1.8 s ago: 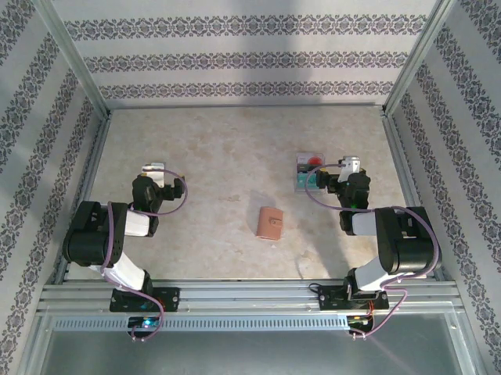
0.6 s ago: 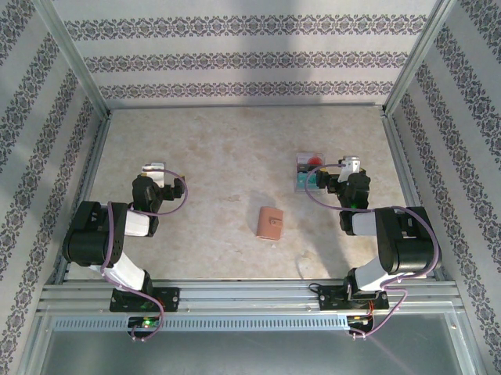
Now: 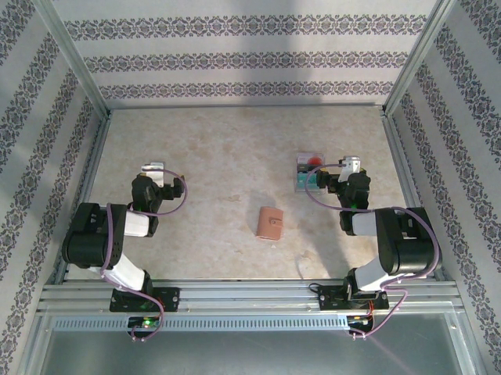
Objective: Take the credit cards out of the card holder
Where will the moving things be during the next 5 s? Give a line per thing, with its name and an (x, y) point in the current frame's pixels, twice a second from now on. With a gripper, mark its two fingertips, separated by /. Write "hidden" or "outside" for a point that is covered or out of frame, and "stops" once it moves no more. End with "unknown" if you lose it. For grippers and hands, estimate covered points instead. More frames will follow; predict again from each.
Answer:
robot's left gripper: (152, 173)/(178, 175) (138, 164)/(166, 162) (166, 171)/(192, 168) (191, 185)/(216, 182) (201, 189)/(225, 185) (229, 186)/(246, 184) (257, 212)/(273, 213) (255, 224)/(271, 226) (260, 226)/(272, 227) (266, 226)/(270, 226) (264, 219)/(266, 219)
robot's right gripper: (324, 168)/(351, 168) (334, 162)/(362, 164) (330, 176)/(357, 183) (314, 195)/(334, 202) (315, 190)/(335, 198) (312, 182)/(332, 190) (313, 182)/(334, 190) (312, 179)/(332, 187) (311, 178)/(332, 186) (310, 183)/(330, 191) (300, 190)/(317, 199)

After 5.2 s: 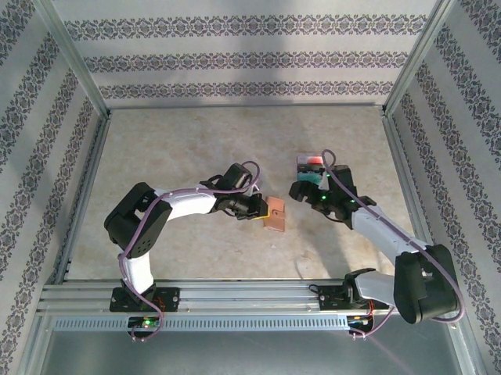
pink leather card holder: (274, 214) (277, 205) (275, 201) (273, 192) (271, 183) (270, 180) (268, 181) (264, 183) (260, 184) stops
robot's left gripper: (266, 215)/(268, 215) (269, 207)/(270, 207) (267, 205)/(273, 203) (266, 201)/(272, 198) (260, 184)/(268, 182) (252, 187)/(262, 184) (261, 182)/(264, 180) (256, 185)/(257, 185) (253, 185)/(255, 185) stops
robot's right gripper: (291, 191)/(309, 200) (272, 197)/(286, 205) (274, 193)/(282, 197) (276, 187)/(277, 187) (278, 175)/(279, 176) (276, 169)/(276, 170) (273, 171)/(274, 172) (275, 172)/(284, 176) (262, 183)/(269, 184) (260, 184)/(267, 185) (257, 185)/(266, 185)

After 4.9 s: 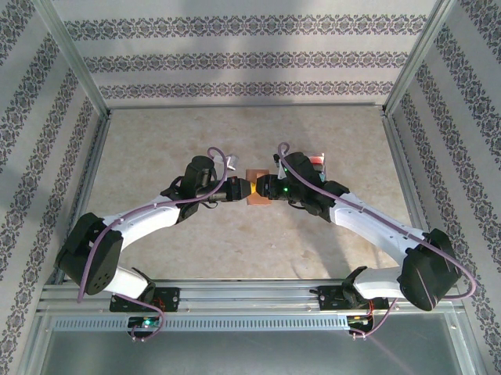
pink leather card holder: (258, 187) (258, 187) (257, 187) (256, 186) (258, 185) (259, 183) (260, 177) (260, 173) (260, 173) (259, 178) (258, 184)
robot's left gripper: (253, 188)/(255, 188) (252, 188)/(254, 188) (252, 188)/(254, 188) (251, 187)/(253, 187) (251, 186)/(253, 186) (255, 184)/(256, 184) (256, 180)/(257, 181) (256, 173)/(257, 173) (257, 174)/(262, 174) (257, 181)/(265, 179) (254, 184)/(264, 182)
robot's right gripper: (258, 185)/(266, 185) (257, 185)/(265, 186) (259, 186)/(263, 186) (264, 185)/(265, 185) (277, 185)/(279, 185) (276, 186)/(283, 188) (272, 181)/(277, 184) (270, 173)/(272, 174) (266, 176)/(266, 177) (269, 181)/(269, 181) (272, 183)/(273, 183)

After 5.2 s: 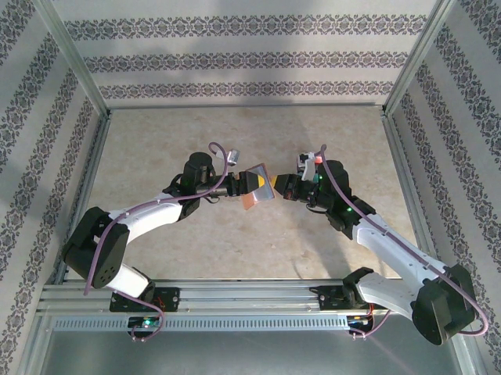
pink leather card holder: (258, 186) (259, 186) (260, 187) (259, 189) (257, 184) (259, 186) (263, 184) (266, 182) (270, 180) (277, 173) (275, 172)
robot's right gripper: (272, 181)/(272, 181) (272, 179)/(273, 179) (273, 178)/(273, 178) (273, 180)/(274, 180) (268, 185)/(280, 180) (270, 188)/(284, 178) (268, 189)/(282, 180) (270, 187)/(270, 187) (277, 183)/(277, 183) (281, 182)/(282, 182) (280, 180)/(281, 181)

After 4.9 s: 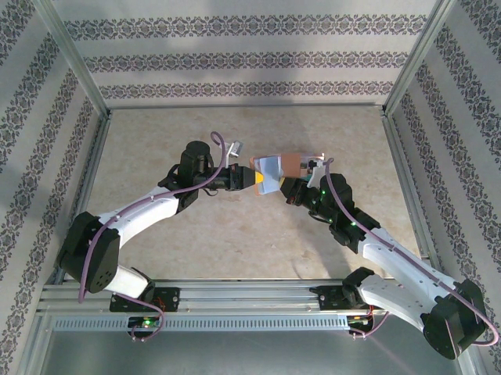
pink leather card holder: (276, 173) (275, 172) (272, 173) (272, 173) (273, 172) (274, 174) (275, 177) (272, 180) (266, 190) (256, 206) (249, 212)
robot's left gripper: (262, 179)/(263, 179) (261, 178)/(262, 178) (261, 179)/(262, 179) (260, 178)/(261, 178) (260, 177)/(261, 177) (258, 179)/(259, 179) (257, 180)/(258, 180) (256, 184)/(256, 184) (248, 193)/(252, 193) (221, 200)/(237, 194) (202, 192)/(223, 186)
robot's right gripper: (280, 181)/(281, 181) (270, 181)/(279, 181) (262, 186)/(276, 184) (267, 184)/(274, 183) (269, 182)/(278, 182) (274, 179)/(291, 180) (271, 178)/(288, 179) (274, 177)/(288, 179) (275, 185)/(276, 185) (265, 204)/(266, 204) (253, 208)/(254, 208)

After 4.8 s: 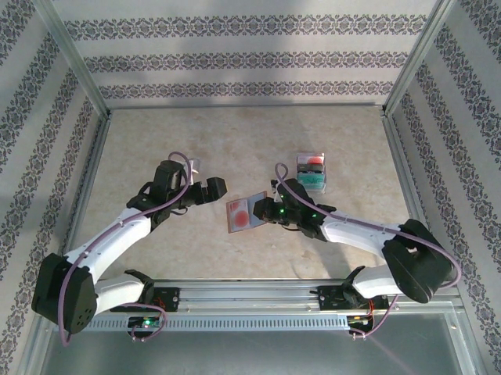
pink leather card holder: (248, 212) (250, 213) (265, 216) (269, 217) (266, 217) (256, 217) stops
robot's left gripper: (205, 192)/(226, 187) (202, 193)/(224, 187) (202, 192)/(224, 187) (203, 192)/(223, 187) (203, 192)/(223, 188) (207, 195)/(226, 192) (222, 209)/(239, 211) (236, 215)/(246, 216) (241, 217)/(249, 217) stops
robot's right gripper: (254, 209)/(255, 209) (255, 210)/(258, 211) (269, 211)/(276, 214) (280, 208)/(291, 214) (279, 213)/(280, 213) (268, 211)/(277, 215) (290, 209)/(302, 214) (274, 207)/(281, 209) (260, 209)/(264, 211) (261, 214)/(265, 216) (259, 216)/(263, 218)

